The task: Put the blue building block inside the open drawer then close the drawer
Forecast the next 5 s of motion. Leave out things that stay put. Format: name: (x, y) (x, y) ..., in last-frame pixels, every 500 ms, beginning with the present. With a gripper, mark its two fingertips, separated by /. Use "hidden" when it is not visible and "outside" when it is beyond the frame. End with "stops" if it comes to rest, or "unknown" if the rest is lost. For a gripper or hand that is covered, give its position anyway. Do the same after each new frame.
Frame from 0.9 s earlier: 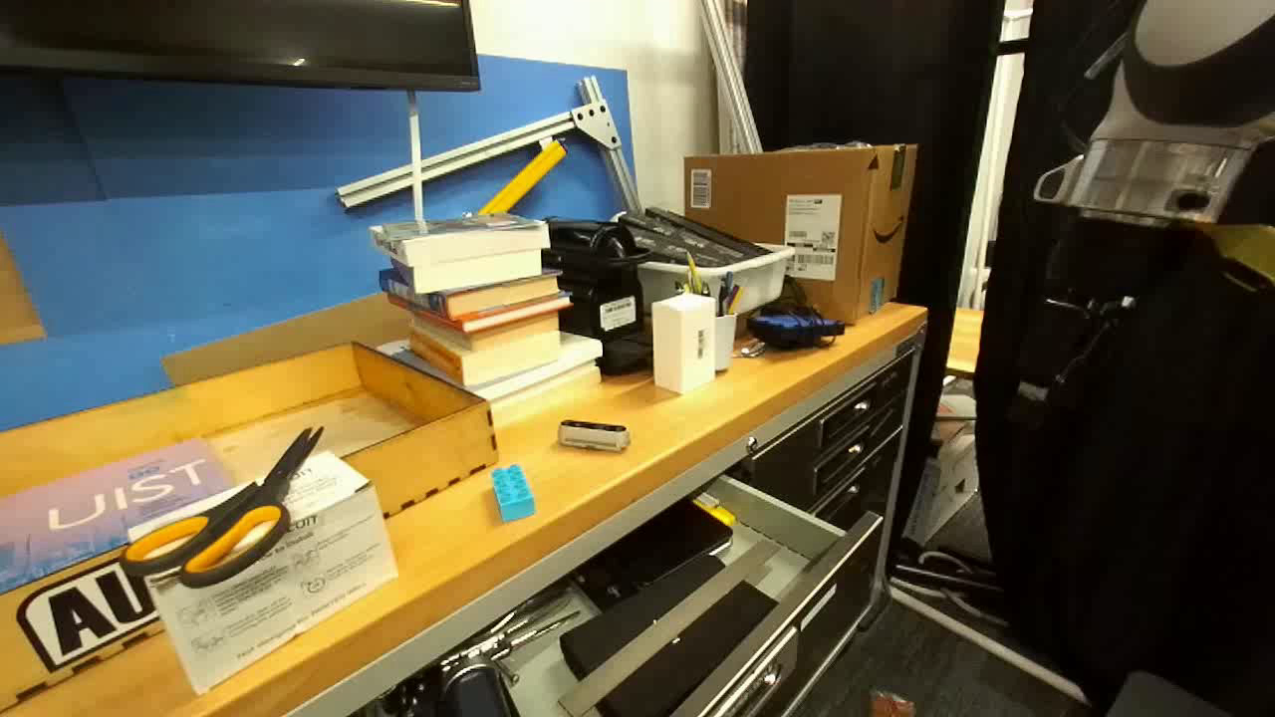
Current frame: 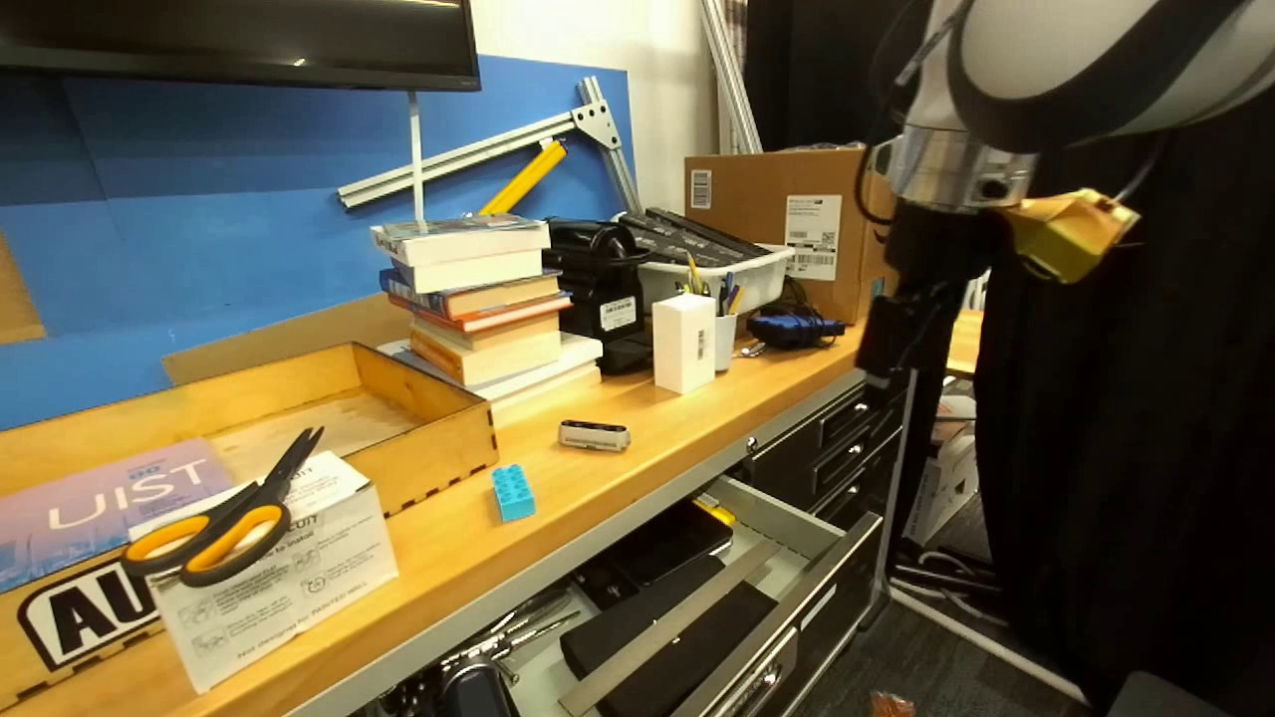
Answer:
blue building block: (512, 492) (512, 492) (512, 492) (512, 492) (512, 492) (600, 505) (688, 519) (726, 551) (730, 595) (739, 614) (758, 627)
black metal tool drawer: (641, 623) (641, 623) (641, 623) (641, 623) (641, 623) (641, 623) (641, 623) (641, 623) (641, 623) (652, 631) (671, 645)
gripper: (918, 369)/(879, 406) (758, 403)/(712, 454) (650, 468)/(587, 525) (567, 464)/(487, 510) (550, 473)/(496, 502) (554, 472)/(526, 489) (670, 472)/(648, 492) (748, 568)/(729, 591) (742, 577)/(707, 619) (812, 557)/(764, 618) (880, 571)/(835, 633)

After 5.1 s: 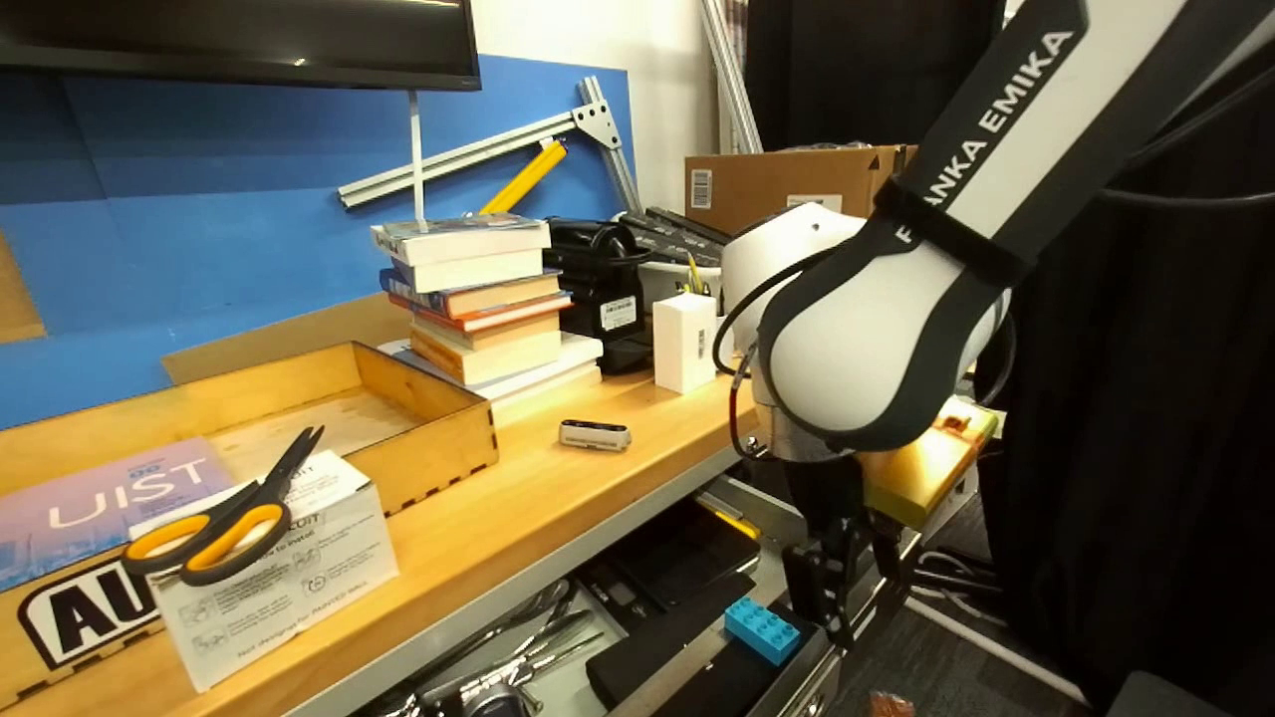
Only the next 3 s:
blue building block: (761, 629) (762, 631) (709, 594) (663, 562) hidden hidden hidden
black metal tool drawer: (673, 647) (674, 649) (632, 621) (594, 620) (575, 618) (565, 617) (558, 615)
gripper: (889, 578)/(845, 642) (904, 608)/(860, 674) (847, 579)/(791, 637) (779, 547)/(722, 602) (690, 544)/(631, 598) (658, 547)/(599, 604) (687, 500)/(628, 555)

